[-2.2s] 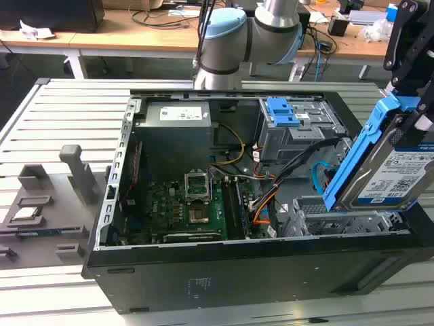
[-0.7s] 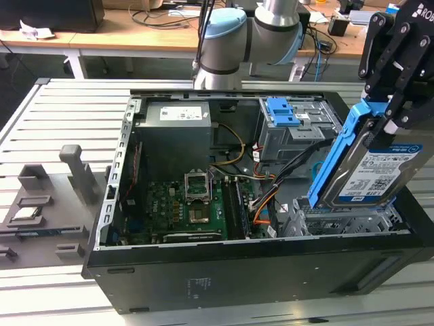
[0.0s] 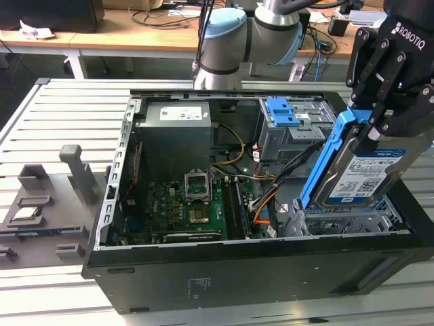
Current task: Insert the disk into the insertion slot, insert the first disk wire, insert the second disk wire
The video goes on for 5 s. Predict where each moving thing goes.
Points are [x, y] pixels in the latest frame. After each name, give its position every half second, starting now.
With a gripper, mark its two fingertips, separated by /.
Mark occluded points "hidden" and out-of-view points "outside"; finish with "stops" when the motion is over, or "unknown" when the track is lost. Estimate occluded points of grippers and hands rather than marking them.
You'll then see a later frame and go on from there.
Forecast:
hard disk in blue caddy: [363, 162] [360, 167] [357, 171] [355, 175] [353, 179] [347, 190] [340, 201] [333, 212] [326, 223] stops
black two-finger gripper: [360, 151]/[357, 139] [357, 156]/[353, 145] [354, 161]/[350, 150] [352, 165]/[348, 154] [350, 169]/[347, 158] [348, 172]/[343, 157] [347, 174]/[339, 157] [346, 176]/[336, 157] [344, 179]/[332, 157] [342, 179]/[331, 160] [339, 178]/[331, 164]

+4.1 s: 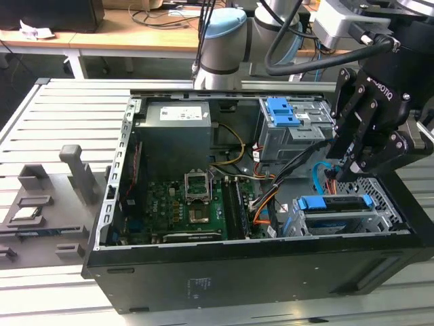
black two-finger gripper: [344, 179]/[332, 157] [341, 179]/[331, 161] [338, 178]/[331, 165] [335, 177]/[331, 169] [336, 175]/[333, 170] [341, 171]/[338, 165] [347, 166]/[343, 161] [350, 165]/[346, 158] [349, 169]/[343, 159] [349, 173]/[341, 160] [347, 174]/[341, 161]

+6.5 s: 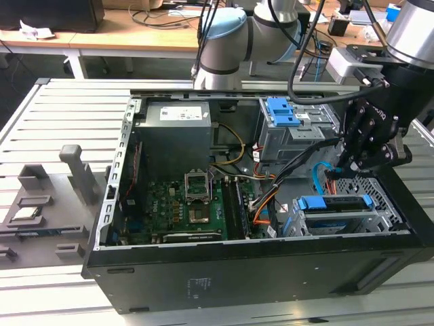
red and orange power cable with black plug: [338, 179] [338, 179] [338, 180] [340, 183] [341, 185] [343, 188] stops
black two-finger gripper: [344, 176]/[340, 167] [343, 176]/[341, 169] [344, 179]/[342, 173] [347, 185]/[344, 179] [349, 191]/[346, 185] [352, 197]/[348, 192] [352, 200]/[349, 194] stops

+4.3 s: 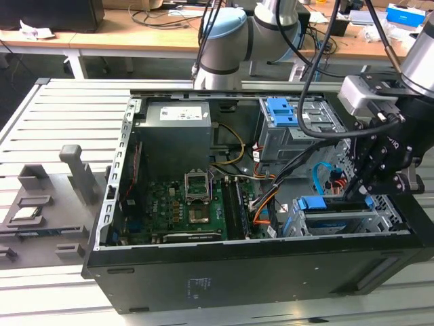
black two-finger gripper: [351, 200]/[348, 195] [351, 201]/[348, 196] [351, 202]/[348, 197] [357, 199]/[351, 191] [363, 183]/[358, 175] [366, 176]/[361, 169] [366, 175]/[361, 168] [369, 179]/[359, 164] [357, 178]/[348, 164] [345, 178]/[338, 164] [334, 179]/[328, 165]

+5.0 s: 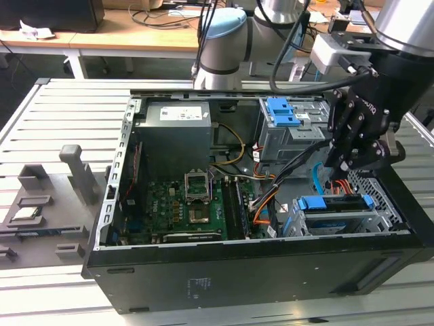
blue SATA data cable: [323, 175] [323, 175] [323, 175] [324, 178] [325, 182] stops
black two-finger gripper: [334, 179]/[328, 165] [331, 180]/[326, 169] [330, 179]/[327, 172] [332, 187]/[329, 181] [334, 195]/[331, 189] [335, 197]/[332, 192] [336, 199]/[333, 193] [336, 200]/[333, 194] [336, 201]/[332, 195] [339, 194]/[335, 188] [342, 185]/[338, 179]

